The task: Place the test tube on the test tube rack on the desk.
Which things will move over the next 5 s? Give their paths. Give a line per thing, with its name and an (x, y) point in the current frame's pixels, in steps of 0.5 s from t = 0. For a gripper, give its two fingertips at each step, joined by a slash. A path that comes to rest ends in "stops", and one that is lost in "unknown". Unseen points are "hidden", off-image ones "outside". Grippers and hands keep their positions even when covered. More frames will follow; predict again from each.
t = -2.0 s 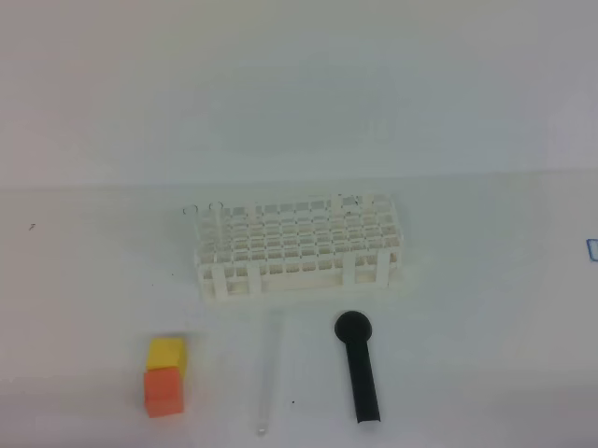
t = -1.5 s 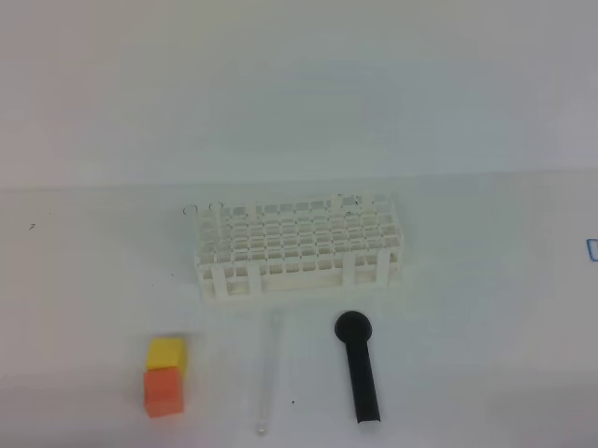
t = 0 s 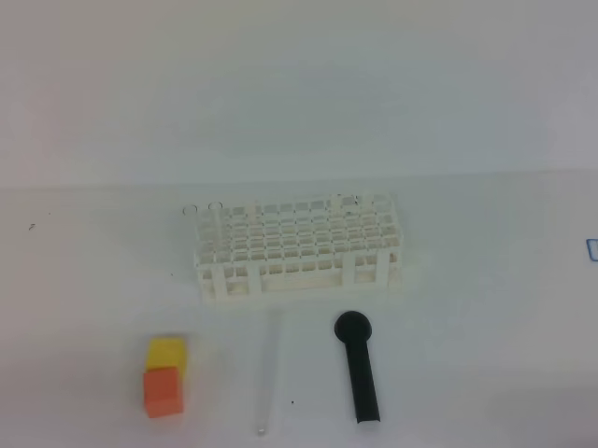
clear glass test tube: (269, 372) (269, 372) (269, 372) (269, 372) (269, 372) (269, 372) (269, 372) (270, 370) (306, 313) (303, 271) (259, 263)
left gripper: outside outside (70, 415)/(98, 411) (185, 378)/(233, 380) (232, 382)/(276, 382) (232, 405)/(277, 409) (236, 419)/(280, 423) (250, 410)/(278, 413) (282, 358)/(301, 362) (278, 322)/(297, 328) (242, 317)/(264, 325)

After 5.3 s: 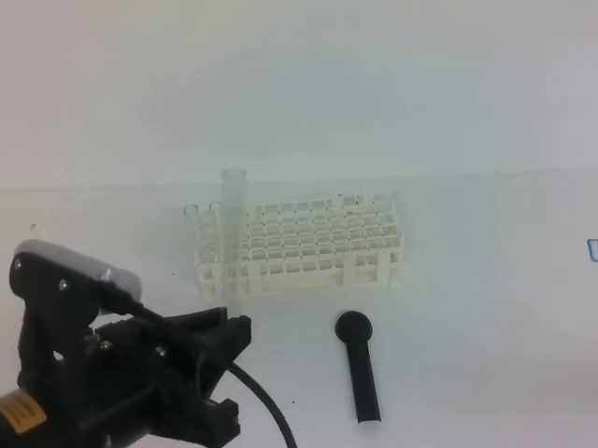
clear glass test tube: (233, 259) (287, 303) (305, 337) (262, 390) (332, 445) (365, 446) (393, 421) (399, 399) (391, 382) (391, 382) (394, 385)
left gripper: (221, 314)/(245, 324) (272, 348)/(297, 359) (288, 374)/(313, 388) (258, 426)/(279, 441) outside outside (385, 433)/(405, 446) (380, 427)/(403, 442) (373, 419)/(402, 434) (375, 420)/(403, 436) (377, 422)/(406, 439)
right gripper: outside outside outside outside (479, 445)/(477, 446) (458, 441)/(455, 446) (461, 392)/(456, 425) (463, 365)/(457, 412) (466, 354)/(457, 406) (467, 350)/(458, 400) (467, 350)/(458, 401)

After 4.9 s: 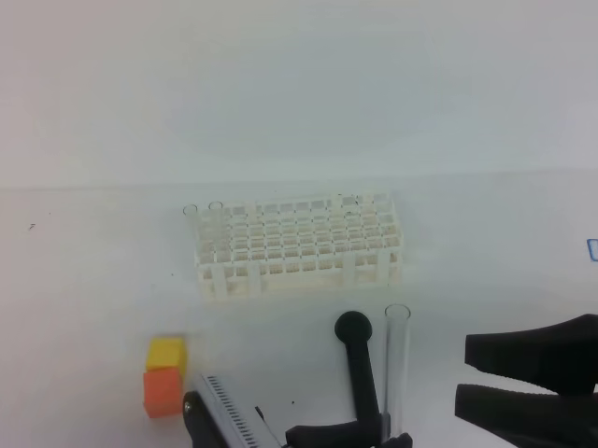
clear glass test tube: (395, 386) (391, 382) (386, 377) (402, 392) (400, 391) (395, 386) (391, 364) (393, 321) (414, 271) (441, 252) (436, 281)
left gripper: (378, 423)/(407, 441) (374, 419)/(403, 435) (371, 415)/(400, 431) (392, 429)/(414, 446) (392, 429)/(413, 446) (387, 425)/(410, 443) (385, 426)/(408, 441) (393, 435)/(410, 445) (385, 414)/(397, 430) (366, 375)/(376, 402) outside
right gripper: (467, 349)/(458, 399) (465, 354)/(457, 406) (466, 351)/(457, 407) (428, 338)/(422, 389) (395, 323)/(393, 370) (379, 323)/(379, 359) (378, 313)/(378, 340) (380, 271)/(378, 298) (405, 220)/(398, 248) (434, 200)/(423, 229) (425, 230)/(417, 259)

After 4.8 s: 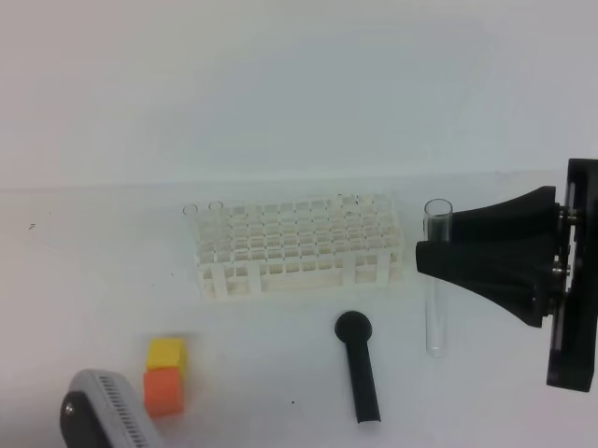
clear glass test tube: (436, 278) (436, 285) (436, 289) (437, 293) (436, 294) (432, 297) (427, 299) (442, 284) (471, 259) (372, 229) (247, 194)
left gripper: outside (237, 370)/(249, 383) (233, 371)/(245, 383) (183, 361)/(194, 373) (31, 323)/(45, 336) outside outside outside outside outside outside
right gripper: (426, 227)/(418, 257) (424, 234)/(417, 264) (423, 239)/(417, 269) (423, 245)/(417, 276) (422, 246)/(416, 277) (418, 251)/(410, 280) (413, 256)/(404, 283) (434, 243)/(422, 267) (471, 219)/(455, 238) (373, 198)/(352, 203) (248, 159)/(226, 163)

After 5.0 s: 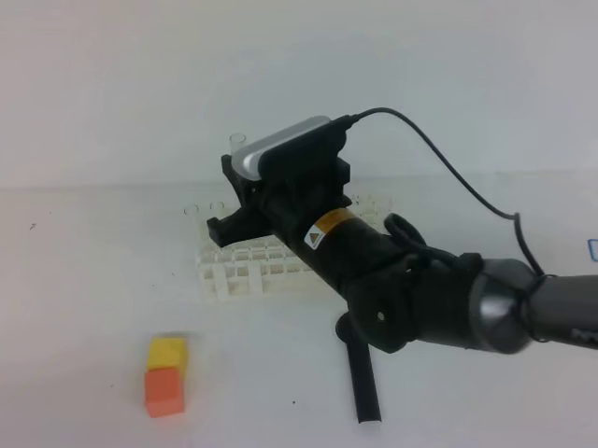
clear glass test tube: (247, 194) (235, 207) (233, 224) (232, 232) stops
right gripper: (248, 159)/(226, 163) (237, 176)/(216, 181) (237, 180)/(213, 189) (239, 162)/(212, 176) (273, 90)/(241, 99) (389, 6)/(360, 7) (458, 34)/(438, 43) (526, 62)/(517, 78) outside outside outside

